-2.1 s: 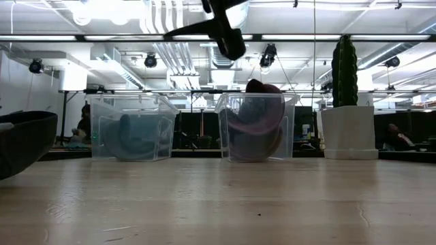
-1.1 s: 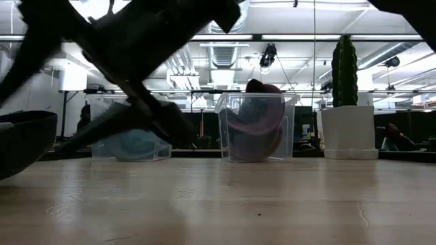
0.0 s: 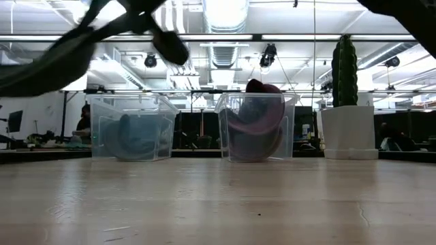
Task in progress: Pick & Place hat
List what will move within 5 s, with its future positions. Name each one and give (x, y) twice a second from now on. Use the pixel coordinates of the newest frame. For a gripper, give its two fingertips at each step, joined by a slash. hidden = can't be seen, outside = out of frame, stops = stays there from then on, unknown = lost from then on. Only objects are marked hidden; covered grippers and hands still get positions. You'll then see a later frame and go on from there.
dark gray cap: (40, 68) (142, 15) (148, 1) hidden hidden (153, 15) (138, 53) (130, 91) (131, 113) (129, 124) (129, 125)
robot's left gripper: outside outside outside outside outside outside (109, 34)/(109, 34) (102, 71)/(103, 71) (108, 90)/(112, 89) (116, 75)/(125, 71) outside
robot's right gripper: (71, 44)/(71, 44) (176, 4)/(176, 4) outside outside outside outside outside outside outside outside outside

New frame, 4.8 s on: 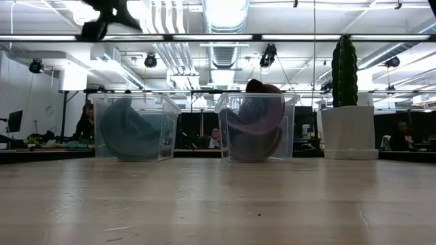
robot's left gripper: (139, 26)/(139, 26) outside outside outside (106, 2)/(106, 2) (108, 31)/(108, 31) (101, 41)/(101, 41) stops
robot's right gripper: outside outside (257, 14)/(257, 14) (304, 30)/(304, 30) (326, 33)/(325, 33) (337, 34)/(337, 34) stops

